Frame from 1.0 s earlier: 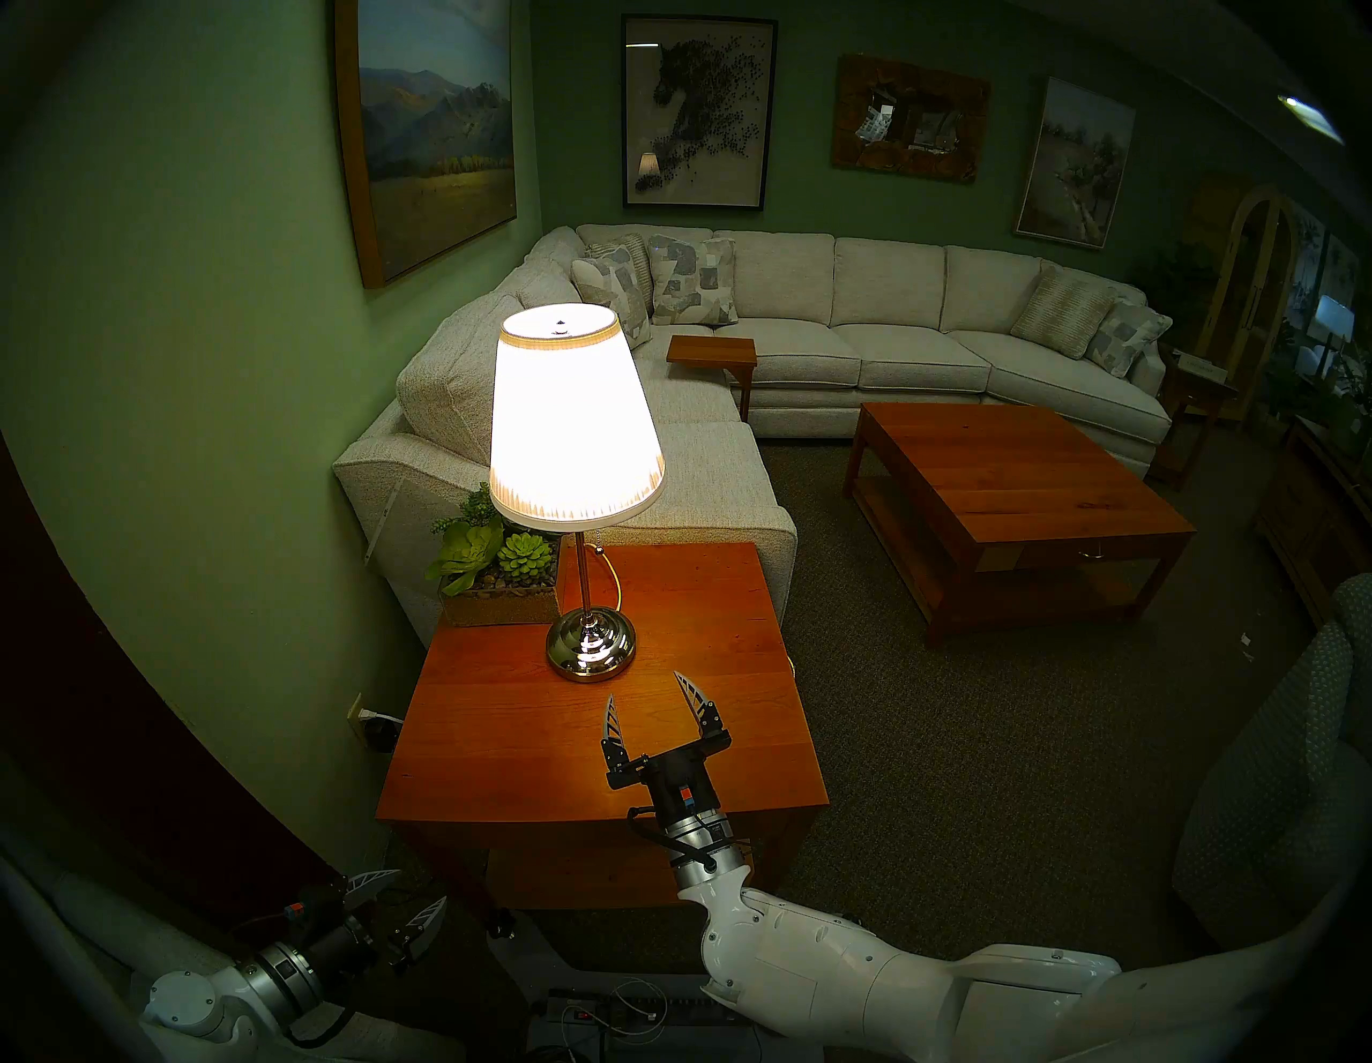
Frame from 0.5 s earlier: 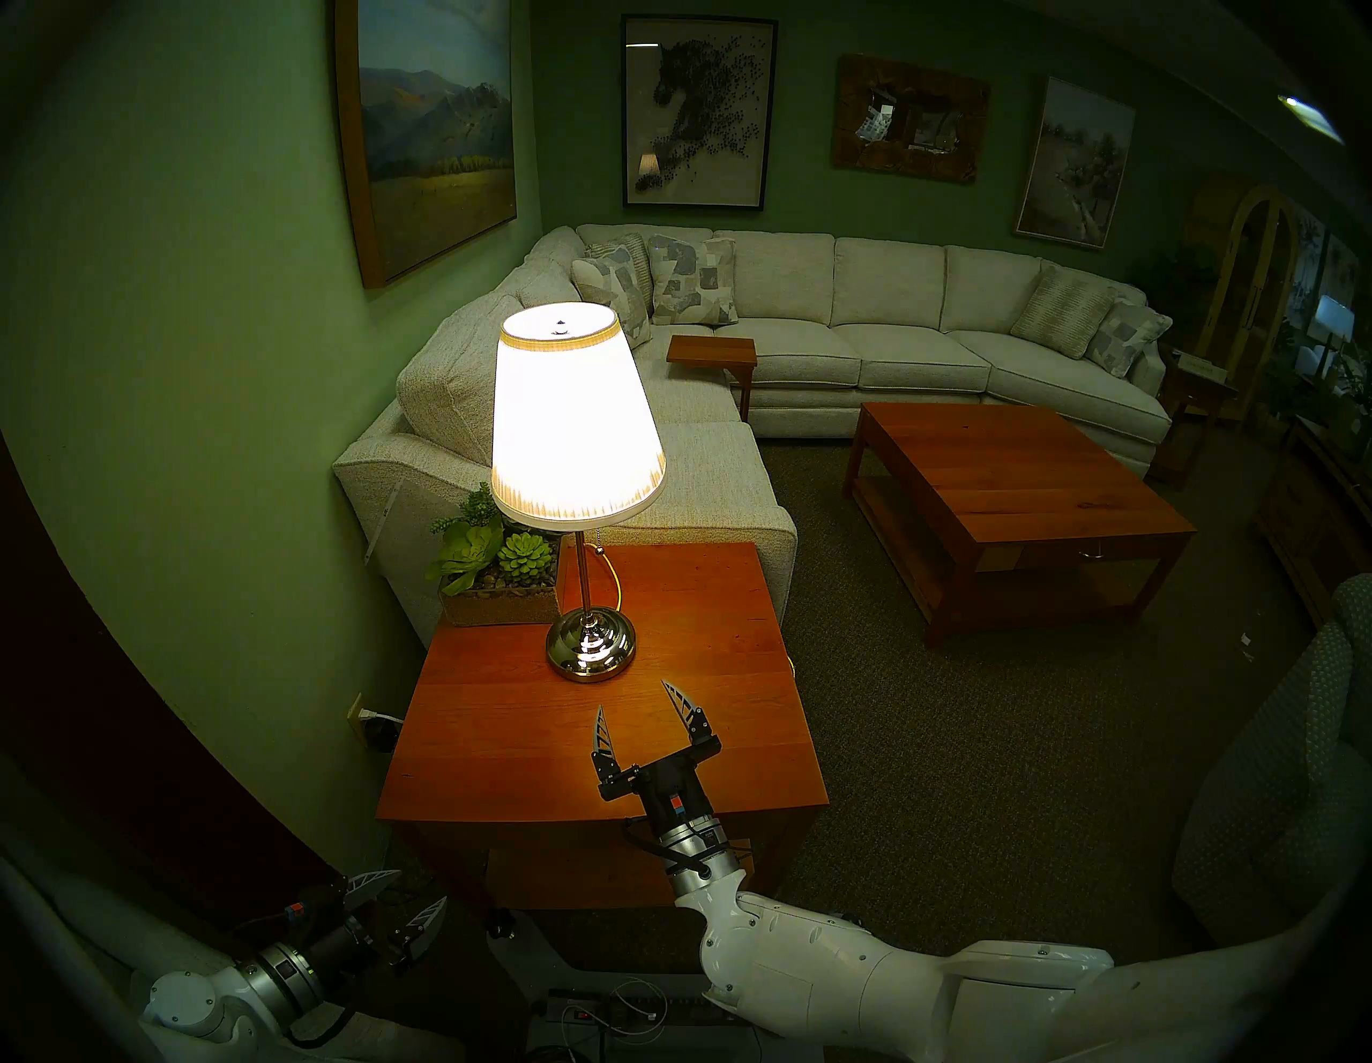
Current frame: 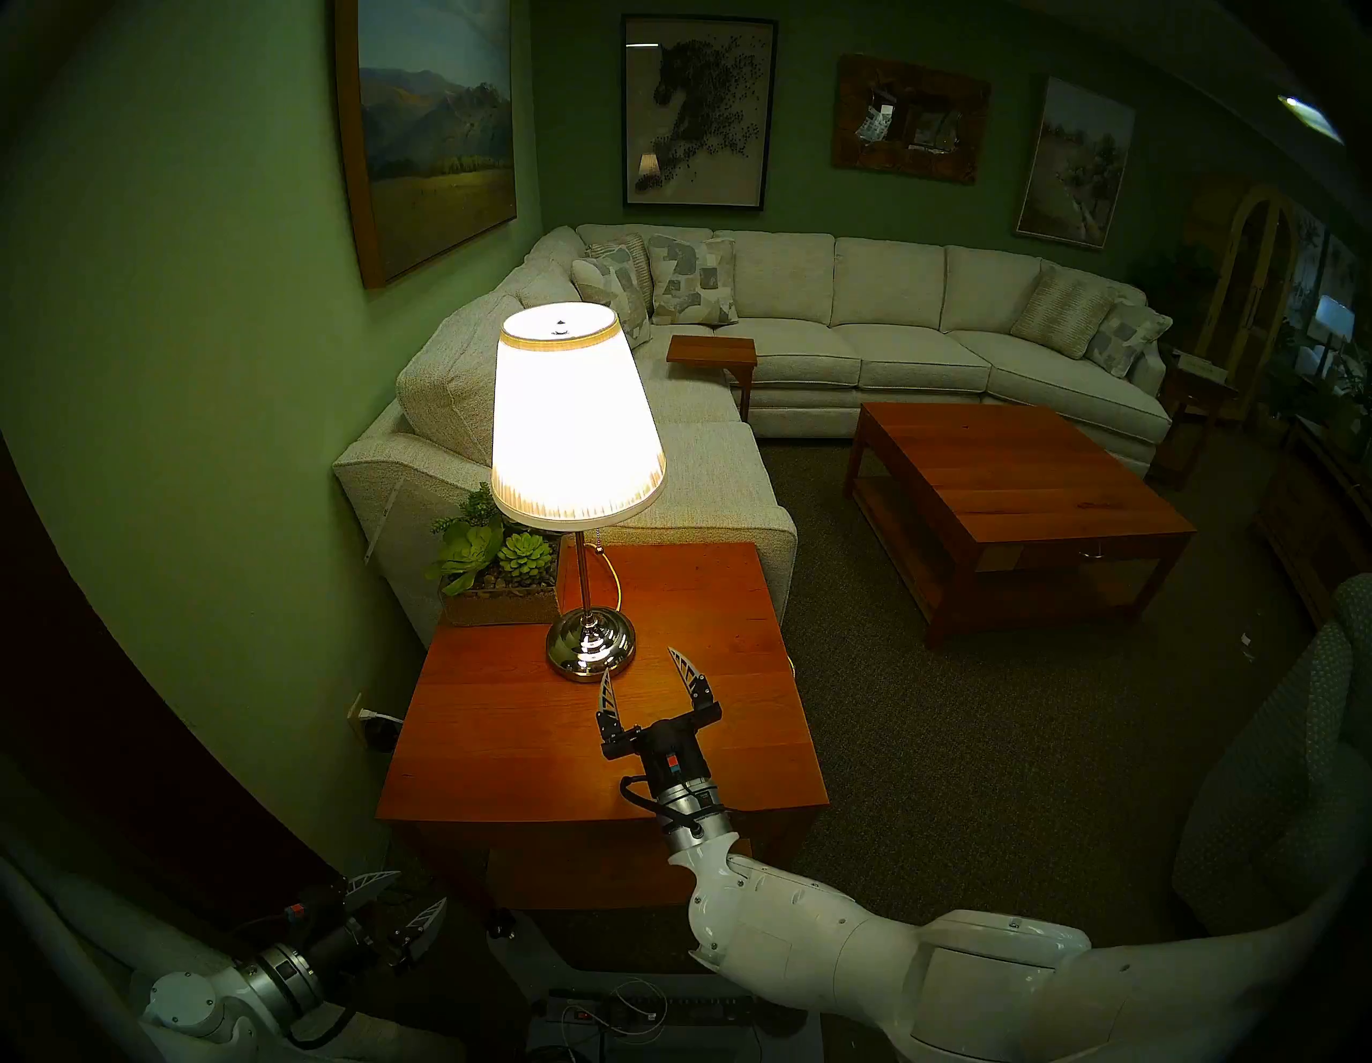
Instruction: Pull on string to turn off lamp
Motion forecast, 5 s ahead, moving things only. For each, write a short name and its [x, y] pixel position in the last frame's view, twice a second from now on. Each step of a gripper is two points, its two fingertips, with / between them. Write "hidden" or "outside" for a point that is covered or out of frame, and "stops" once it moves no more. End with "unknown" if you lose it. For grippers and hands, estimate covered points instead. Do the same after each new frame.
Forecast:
robot's right gripper: [676, 679]/[617, 700] [681, 631]/[625, 650] [672, 593]/[617, 614] [661, 562]/[607, 583] [655, 551]/[601, 571] [649, 544]/[596, 564] [631, 544]/[606, 553] [619, 548]/[614, 550] [614, 562]/[613, 563] [612, 572]/[611, 572] [610, 556]/[609, 556]

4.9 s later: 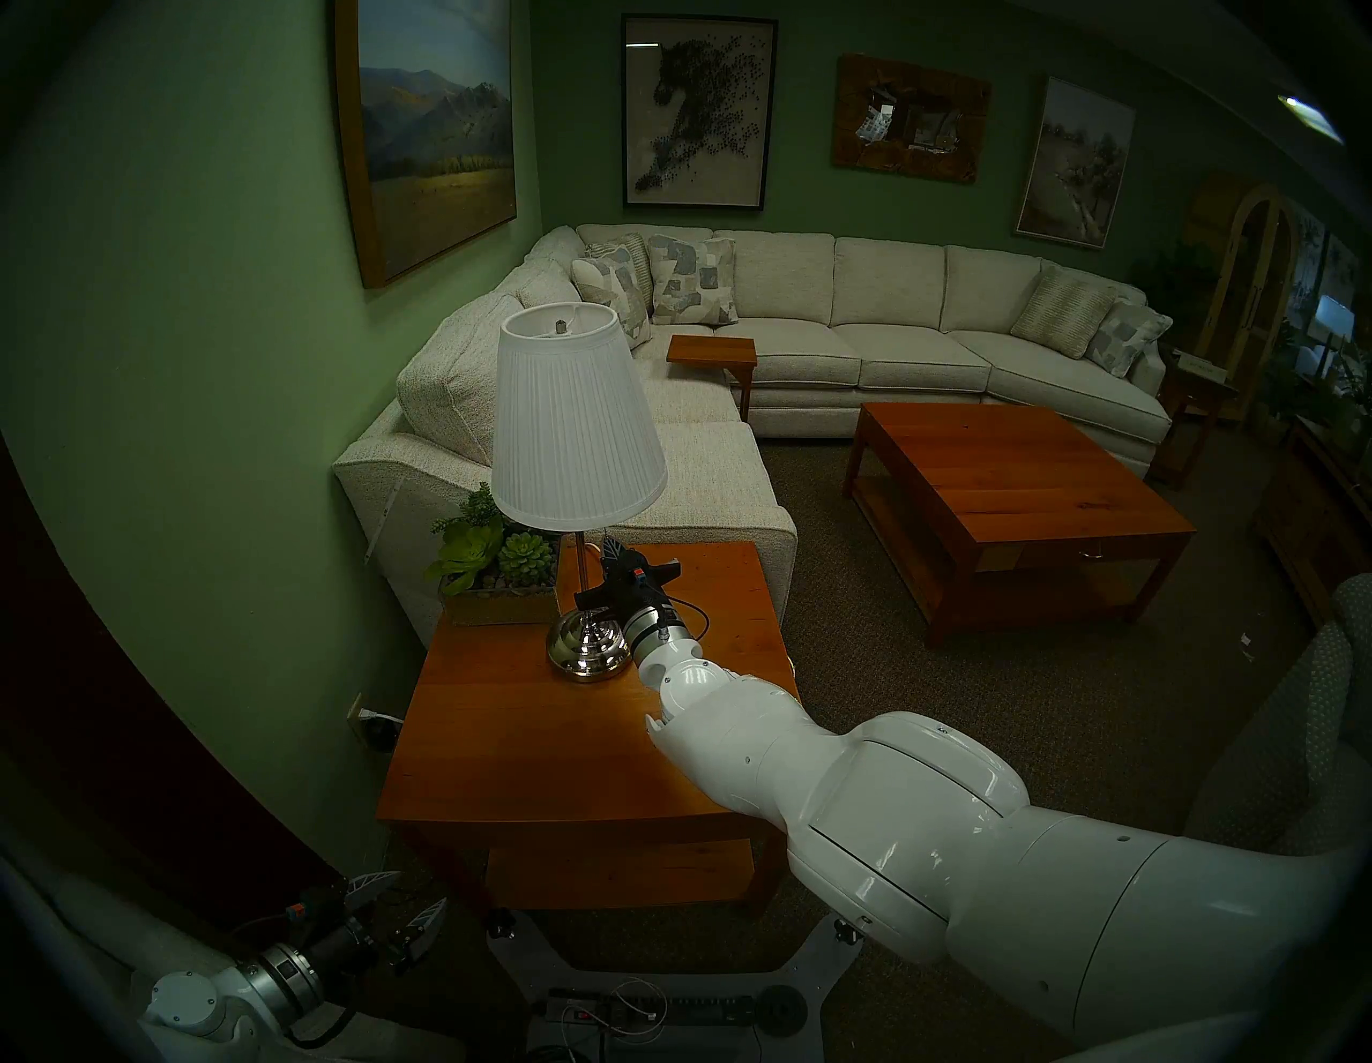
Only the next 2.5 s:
robot's right gripper: [611, 559]/[610, 559] [606, 549]/[605, 550] [637, 541]/[588, 557] [629, 577]/[576, 594] [635, 625]/[576, 642] unknown

